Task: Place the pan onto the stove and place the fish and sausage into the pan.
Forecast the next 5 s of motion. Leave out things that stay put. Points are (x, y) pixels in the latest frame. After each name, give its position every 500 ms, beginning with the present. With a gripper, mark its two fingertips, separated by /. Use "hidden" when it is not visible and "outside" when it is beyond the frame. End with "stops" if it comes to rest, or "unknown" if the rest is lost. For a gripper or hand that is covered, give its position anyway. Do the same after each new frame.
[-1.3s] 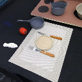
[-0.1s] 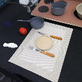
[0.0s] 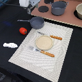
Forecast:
gray saucepan with long handle: (36, 23) (36, 23) (36, 23) (36, 23) (36, 23) (36, 23) (36, 23) (38, 22) (39, 18) (41, 13) (42, 8)
gripper: (30, 11)/(36, 5) (30, 18)/(37, 13) (30, 22)/(37, 17) (29, 24)/(36, 20) (29, 27)/(36, 22) (29, 27)/(36, 22) (30, 26)/(34, 24) (32, 25)/(33, 25) (34, 19)/(34, 19) (34, 13)/(34, 13) (37, 9)/(37, 8)

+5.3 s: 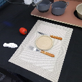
gripper: (38, 6)/(38, 6) (38, 5)/(38, 5) (38, 6)/(38, 6) (38, 7)/(38, 7) (39, 8)/(39, 8) (39, 8)/(39, 8) (38, 9)/(41, 6) (36, 2)/outside (33, 2)/outside (27, 9)/(36, 4) (20, 16)/(30, 11)

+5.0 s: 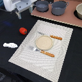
white toy fish: (10, 45) (10, 45) (10, 45) (10, 45) (10, 45) (10, 45) (10, 45) (10, 45) (10, 46) (11, 44) (17, 38)
gripper: (20, 16)/(30, 11) (12, 23)/(23, 17) (7, 31)/(16, 23) (6, 37)/(12, 28) (6, 41)/(11, 32) (7, 43)/(11, 34) (8, 45)/(12, 36) (9, 48)/(13, 39) (8, 50)/(12, 40) (8, 48)/(10, 45) (12, 46)/(14, 43)

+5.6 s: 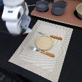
white toy fish: (24, 31) (32, 21) (39, 12) (43, 6) (43, 3) (43, 1) (42, 1) (42, 4) (42, 6) stops
gripper: (24, 30)/(25, 27) (33, 19)/(34, 16) (39, 12)/(39, 9) (43, 5)/(43, 3) (44, 2)/(43, 0) outside (43, 1)/outside (43, 2)/(42, 1) (44, 4)/outside outside outside

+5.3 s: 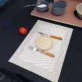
red toy tomato: (23, 31) (23, 31) (23, 31) (23, 31) (23, 31) (23, 31) (23, 31) (23, 31) (23, 32) (26, 26) (30, 15)
gripper: (40, 2)/outside (35, 8)/(38, 2) (29, 16)/(34, 10) (25, 22)/(31, 16) (23, 27)/(30, 21) (22, 31)/(28, 25) (21, 34)/(27, 27) (20, 35)/(27, 29) (21, 35)/(25, 31) (25, 30)/(29, 26) (29, 16)/(33, 13)

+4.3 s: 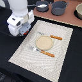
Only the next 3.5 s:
red toy tomato: (24, 31) (28, 19) (33, 9) (37, 3) (40, 1) (42, 1) (42, 3) (42, 5)
gripper: (23, 33)/(27, 30) (27, 21)/(31, 17) (33, 11)/(35, 7) (38, 5)/(39, 1) (41, 1)/outside (42, 2)/outside (42, 3)/outside outside

